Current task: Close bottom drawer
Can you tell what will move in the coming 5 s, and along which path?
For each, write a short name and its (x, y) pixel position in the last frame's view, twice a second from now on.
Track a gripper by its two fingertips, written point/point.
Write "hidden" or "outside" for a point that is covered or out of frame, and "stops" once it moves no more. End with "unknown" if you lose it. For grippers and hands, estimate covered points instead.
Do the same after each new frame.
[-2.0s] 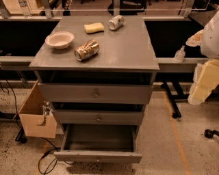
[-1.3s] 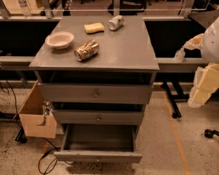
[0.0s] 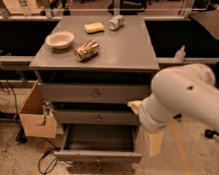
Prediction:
robot gripper with yellow fingers: (128, 104)/(153, 156) (121, 122)/(146, 169) (120, 123)/(146, 169) (114, 132)/(145, 169) (112, 139)/(144, 170) (112, 145)/(142, 172) (111, 149)/(140, 174) (110, 151)/(140, 174) (111, 153)/(141, 172) (111, 155)/(140, 171) (110, 159)/(139, 172)

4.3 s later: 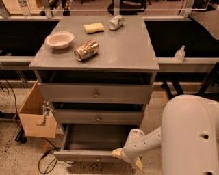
robot gripper with yellow fingers: (112, 153)/(141, 170) (110, 157)/(139, 172) (109, 161)/(137, 173) (109, 164)/(134, 173) (113, 164)/(129, 170) (117, 164)/(124, 168) (118, 159)/(121, 162) (118, 158)/(121, 161) (118, 156)/(120, 159) (117, 154)/(120, 157) (117, 151)/(120, 153)

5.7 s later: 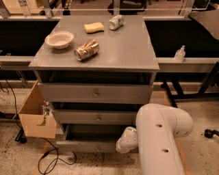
gray wooden drawer: (99, 138) (99, 138) (99, 137) (99, 137) (99, 136) (99, 136) (99, 136) (99, 135) (99, 134) (99, 134) (99, 132)
robot gripper with yellow fingers: (117, 148)/(119, 151) (117, 147)/(119, 150) (116, 146)/(119, 149) (116, 146)/(119, 148) (117, 145)/(119, 147) (117, 144)/(120, 146) (117, 143)/(120, 145) (118, 142)/(120, 144) (118, 140)/(120, 142) (118, 139)/(120, 141) (118, 136)/(120, 138)

